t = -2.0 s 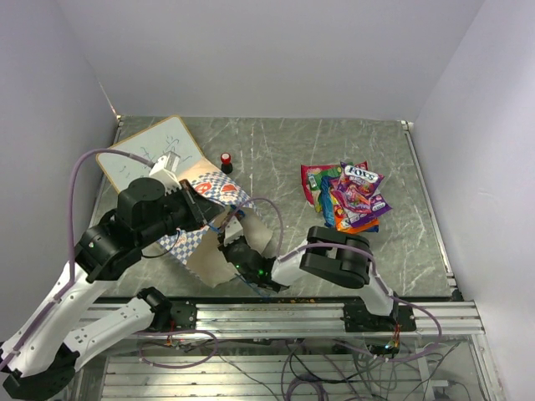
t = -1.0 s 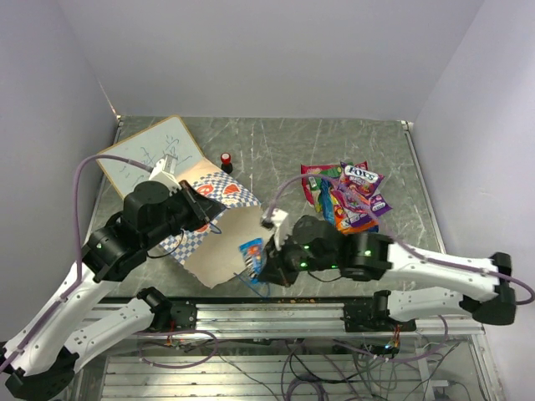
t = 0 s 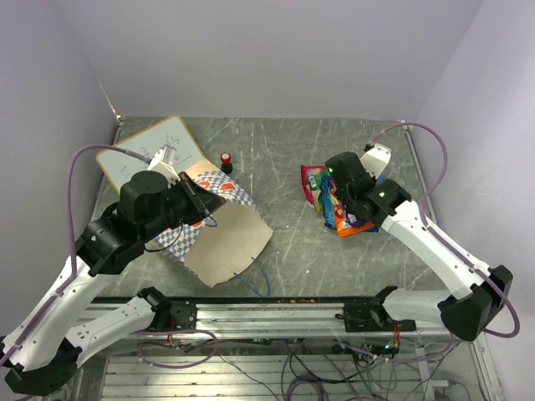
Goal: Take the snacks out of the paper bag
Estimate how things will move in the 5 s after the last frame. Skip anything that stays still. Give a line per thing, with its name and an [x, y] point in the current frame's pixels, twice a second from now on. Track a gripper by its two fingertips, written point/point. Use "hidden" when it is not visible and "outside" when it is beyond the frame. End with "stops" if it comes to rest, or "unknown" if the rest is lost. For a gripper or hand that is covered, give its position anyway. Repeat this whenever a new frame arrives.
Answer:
blue checkered paper bag: [213, 222] [213, 224] [213, 224] [213, 224] [213, 224] [213, 224] [213, 224] [212, 223] [206, 228] [204, 226] [200, 222]
small blue snack packet: [371, 185] [366, 195] [366, 195] hidden hidden hidden [348, 258] stops
robot's right gripper: [348, 187]/[349, 188] [345, 193]/[346, 194] [345, 193]/[347, 195] [341, 192]/[353, 199] [342, 202]/[354, 209] [344, 216]/[356, 223] [344, 228]/[357, 235] [292, 216]/[307, 213] [221, 262]/[230, 244] [189, 253]/[200, 229] [172, 244]/[187, 220]

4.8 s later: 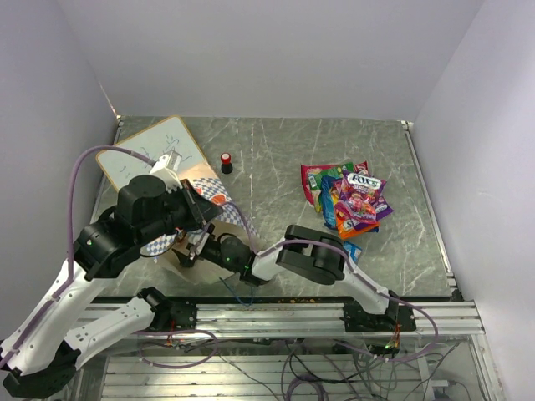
blue checkered paper bag: [201, 223] [200, 221] [198, 222] [198, 223] [203, 226] [209, 235] [213, 238] [215, 237] [216, 235] [223, 219] [230, 203]
small red snack packet: hidden hidden hidden hidden hidden hidden hidden hidden [256, 232] [290, 213] [323, 193]
robot's left gripper: [221, 208]/[221, 208] [222, 209]/[222, 209] [210, 216]/[210, 216] [224, 201]/[224, 201] [243, 191]/[243, 191] [251, 199]/[251, 199] [226, 212]/[226, 212] [226, 209]/[226, 209] [239, 187]/[239, 187] [246, 140]/[246, 140] [195, 196]/[195, 196]
robot's right gripper: [173, 248]/[186, 223] [180, 237]/[189, 225] [213, 237]/[220, 227] [211, 258]/[217, 233] [186, 259]/[193, 228] [183, 268]/[191, 241] [204, 245]/[205, 243] [220, 255]/[221, 254] [258, 239]/[259, 237] [316, 191]/[318, 190] [328, 194]/[331, 193]

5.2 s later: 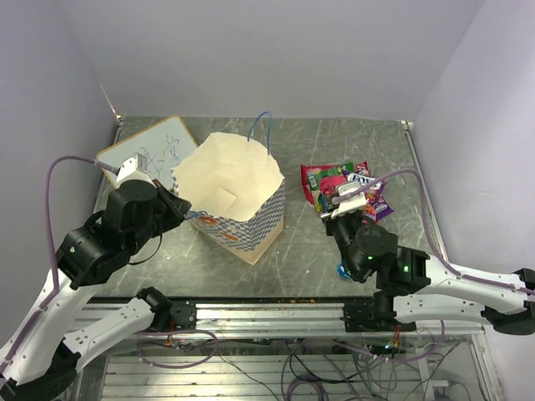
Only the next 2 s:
small red snack packet: [333, 187] hidden hidden [329, 264] [329, 264]
robot's left gripper: [189, 203]/[189, 203] [160, 201]/[186, 184] [146, 198]/[170, 182] [151, 195]/[178, 183] [142, 160]/[165, 151]
robot's right gripper: [325, 193]/[327, 193] [319, 224]/[320, 224] [327, 251]/[333, 253] [310, 209]/[342, 218] [401, 148]/[425, 161]

